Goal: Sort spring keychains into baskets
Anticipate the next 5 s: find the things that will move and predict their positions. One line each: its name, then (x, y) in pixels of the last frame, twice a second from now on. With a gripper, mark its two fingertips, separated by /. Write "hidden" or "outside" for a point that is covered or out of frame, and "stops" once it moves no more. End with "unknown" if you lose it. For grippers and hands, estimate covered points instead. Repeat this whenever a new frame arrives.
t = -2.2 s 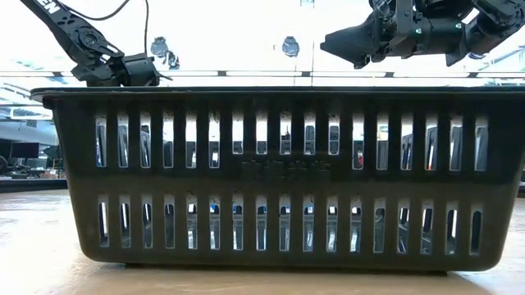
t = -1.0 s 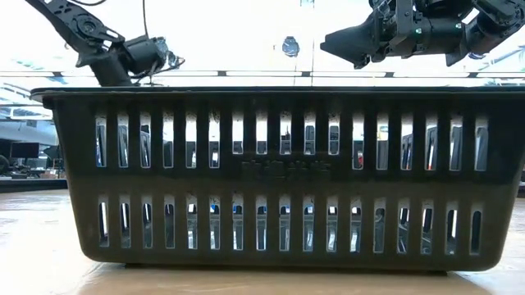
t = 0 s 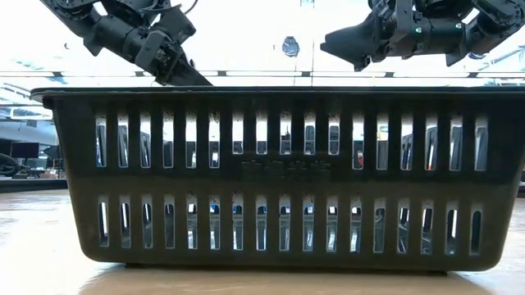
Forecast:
blue spring keychain: (308, 208) (308, 208) (308, 208) (308, 208) (308, 208) (308, 208) (308, 208) (308, 208) (314, 167) (322, 137) (336, 133)
robot's right gripper: (323, 40)/(319, 48) (323, 70)/(315, 73) (346, 168)/(331, 162) (345, 204)/(329, 196) (338, 202)/(321, 193) (333, 200)/(315, 192) (329, 218)/(320, 214) (326, 217)/(325, 217) (317, 159)/(317, 158) (320, 120)/(320, 120) (329, 124)/(329, 124)

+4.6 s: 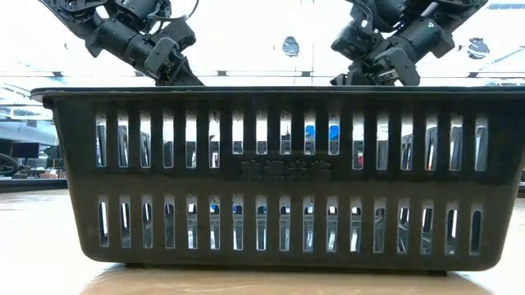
blue spring keychain: (323, 132) (340, 134) (357, 131) (377, 131) (390, 133) hidden hidden hidden hidden hidden hidden
robot's right gripper: (322, 120)/(322, 120) (330, 124)/(331, 124) (340, 129)/(340, 129) (375, 131)/(375, 131) (397, 132)/(397, 132) (400, 141)/(400, 141) (398, 141)/(401, 140) (394, 141)/(402, 140) (340, 100)/(342, 104) (334, 74)/(328, 77) (293, 132)/(285, 131)

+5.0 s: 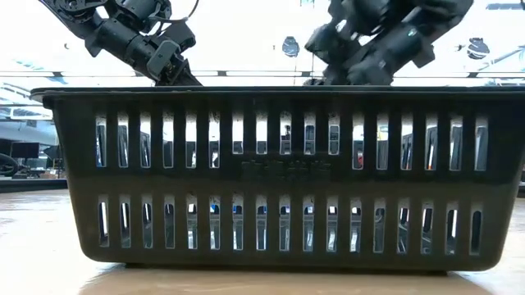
robot's right gripper: (293, 132)/(285, 131) (291, 190)/(285, 185) (294, 204)/(287, 199) (294, 204)/(289, 200) (289, 201)/(286, 199) (286, 199)/(285, 198) (286, 198)/(285, 198) (286, 195)/(285, 194) (299, 125)/(298, 125) (332, 89)/(332, 89) (357, 94)/(358, 94)

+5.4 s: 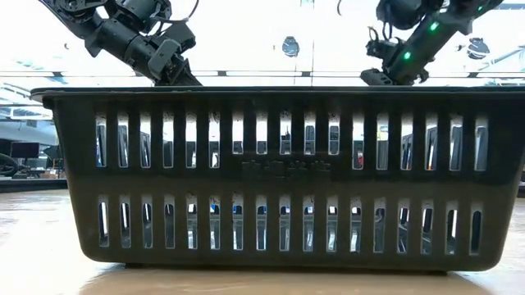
robot's right gripper: (371, 109)/(372, 109) (410, 144)/(411, 144) (415, 154)/(416, 154) (413, 155)/(417, 153) (411, 155)/(419, 152) (374, 148)/(381, 149) (341, 118)/(344, 122) (329, 84)/(328, 89) (336, 64)/(330, 69) (340, 61)/(331, 68) (324, 38)/(314, 45)

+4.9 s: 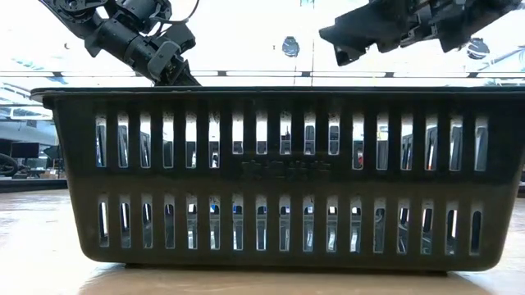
black slotted basket: (286, 175) (286, 175) (286, 175) (286, 174) (285, 165) (283, 156) stops
robot's left gripper: (213, 102)/(213, 100) (213, 102)/(213, 101) (213, 102)/(213, 100) (218, 94)/(218, 93) stops
robot's right gripper: (330, 25)/(319, 34) (303, 94)/(292, 97) (269, 141)/(256, 144) (255, 133)/(247, 137) (236, 174)/(229, 172) (242, 210)/(237, 205) (251, 218)/(250, 217) (238, 185)/(238, 185) (234, 148)/(234, 148) (239, 135)/(239, 135) (296, 71)/(296, 71)

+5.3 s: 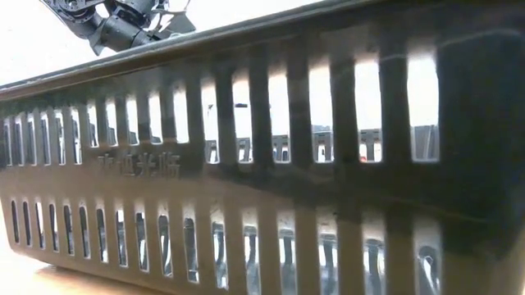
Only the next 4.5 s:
blue spring keychain: hidden (416, 84) (418, 91) hidden hidden (430, 113) (430, 101) (423, 89) hidden hidden
robot's right gripper: (345, 63)/(345, 63) (390, 71)/(390, 71) (399, 78)/(399, 78) (382, 93)/(382, 93) (394, 102)/(394, 102) (421, 112)/(421, 112) (416, 101)/(416, 101) (417, 81)/(417, 81) (408, 111)/(408, 111) (408, 132)/(408, 132)

